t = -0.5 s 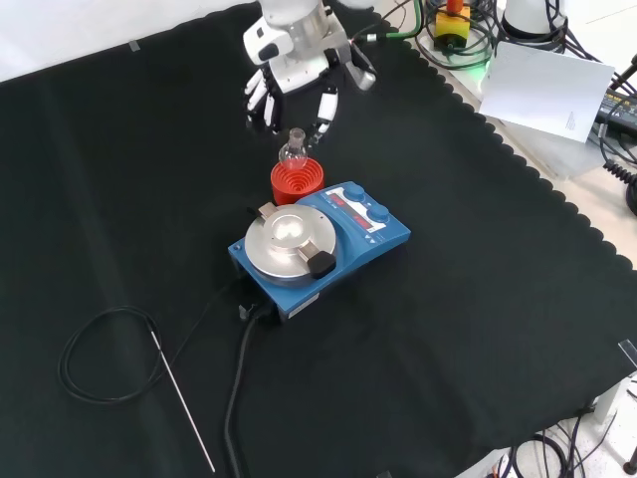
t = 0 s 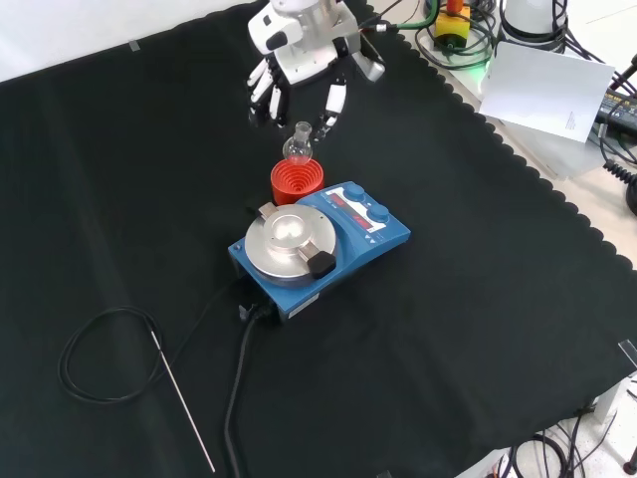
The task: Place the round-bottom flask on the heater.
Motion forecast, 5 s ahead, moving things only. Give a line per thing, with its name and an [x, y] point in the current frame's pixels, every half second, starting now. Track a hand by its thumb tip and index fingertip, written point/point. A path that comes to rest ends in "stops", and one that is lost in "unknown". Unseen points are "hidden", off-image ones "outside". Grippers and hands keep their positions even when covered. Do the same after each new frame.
small round-bottom glass flask: [299, 146] [298, 170] [298, 194] [298, 217] [301, 225] [292, 221] [279, 205] [280, 202] [284, 204] [284, 212] [288, 221]
white five-fingered robot hand: [317, 135]/[282, 124] [318, 157]/[282, 150] [318, 179]/[283, 176] [318, 200]/[284, 201] [323, 208]/[287, 209] [313, 202]/[277, 203] [299, 188]/[260, 185] [299, 187]/[260, 183] [303, 188]/[265, 186] [303, 195]/[267, 195] [310, 205]/[274, 206]

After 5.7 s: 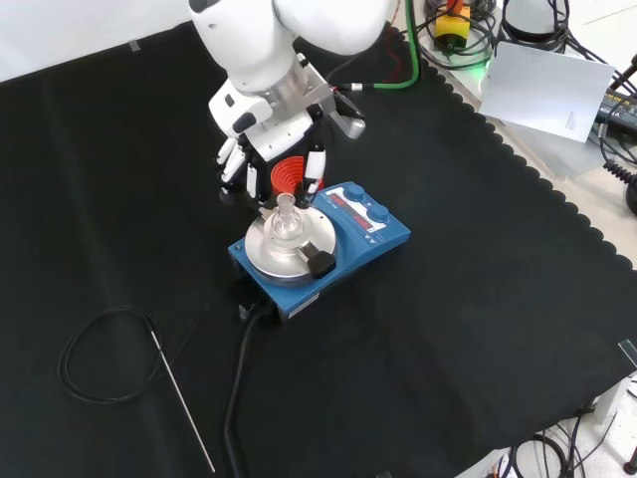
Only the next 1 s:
white five-fingered robot hand: [302, 201]/[267, 202] [297, 196]/[246, 202] [303, 188]/[237, 192]

